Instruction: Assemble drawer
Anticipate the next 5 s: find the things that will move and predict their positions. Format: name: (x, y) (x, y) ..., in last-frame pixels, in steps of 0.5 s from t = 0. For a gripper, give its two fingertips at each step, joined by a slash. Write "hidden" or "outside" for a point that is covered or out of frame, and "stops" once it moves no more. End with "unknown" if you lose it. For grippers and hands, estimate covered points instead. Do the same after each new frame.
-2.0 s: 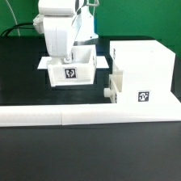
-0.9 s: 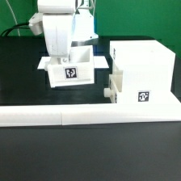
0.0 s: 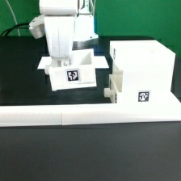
white drawer with knob and marker: (72, 70) (72, 72) (77, 73) (83, 74) (89, 75) (79, 74) (69, 74) (62, 74) (74, 75) (83, 72) (88, 72)
gripper: (65, 66)/(65, 65) (65, 67)/(65, 66) (70, 69)/(70, 69) (75, 70)/(75, 69) (79, 70)/(79, 69) (73, 70)/(73, 70) (54, 70)/(54, 69) (56, 70)/(56, 69) (70, 70)/(70, 69) (73, 67)/(73, 66) (76, 68)/(76, 68)

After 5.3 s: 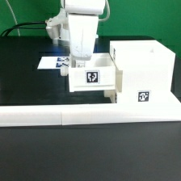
white drawer with knob and marker: (91, 72) (92, 74) (94, 75) (97, 75) (100, 75) (101, 75) (105, 75) stops
gripper: (79, 69)/(79, 68) (79, 70)/(79, 70) (82, 71)/(82, 70) (84, 71)/(84, 70) (86, 71)/(86, 70) (87, 71)/(86, 70) (91, 71)/(91, 70) (93, 72)/(90, 64) (86, 55)/(83, 48) (69, 56)/(66, 48) (56, 71)/(53, 61)

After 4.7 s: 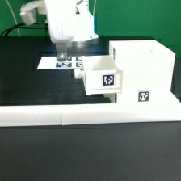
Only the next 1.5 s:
white drawer with knob and marker: (105, 75) (105, 75) (117, 74) (132, 73)
gripper: (60, 61)/(57, 53) (58, 75)/(55, 64) (80, 74)/(78, 62) (100, 76)/(96, 63)

